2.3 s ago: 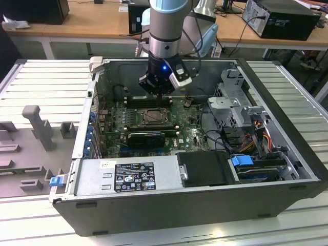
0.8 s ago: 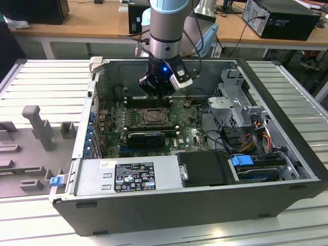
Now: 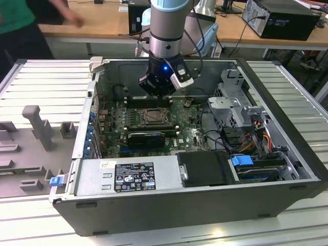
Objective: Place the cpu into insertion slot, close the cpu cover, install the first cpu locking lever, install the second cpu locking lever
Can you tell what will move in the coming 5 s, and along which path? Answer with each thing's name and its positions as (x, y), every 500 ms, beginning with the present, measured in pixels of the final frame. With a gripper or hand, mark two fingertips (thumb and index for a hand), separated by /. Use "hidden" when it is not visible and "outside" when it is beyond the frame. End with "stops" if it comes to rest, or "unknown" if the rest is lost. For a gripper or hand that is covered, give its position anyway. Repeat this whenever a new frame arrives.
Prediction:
human hand on the left: (83, 22)/(80, 27) outside outside outside (145, 7)/(146, 12) outside outside outside (228, 28)/(231, 35) (243, 41)/(242, 46) (257, 54)/(254, 58)
gripper: (159, 104)/(159, 104) (159, 104)/(159, 104) (160, 105)/(159, 105) (160, 106)/(159, 106) (160, 107)/(160, 107) (160, 106)/(160, 106) (160, 103)/(160, 103) (161, 107)/(161, 107) (162, 110)/(162, 110) (162, 113)/(162, 113) (161, 113)/(161, 113)

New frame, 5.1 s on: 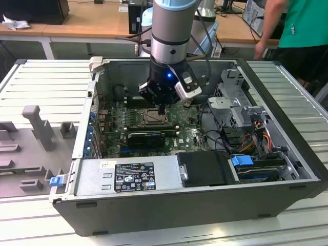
human hand on the left: (260, 56)/(256, 60) (241, 56)/(238, 60) (223, 56)/(219, 60) (208, 55)/(204, 60) outside outside outside outside outside outside outside
gripper: (161, 113)/(161, 113) (159, 114)/(159, 114) (157, 114)/(157, 114) (155, 116)/(155, 116) (153, 118)/(152, 118) (151, 121)/(151, 121) (146, 123)/(146, 123) (144, 123)/(143, 124) stops

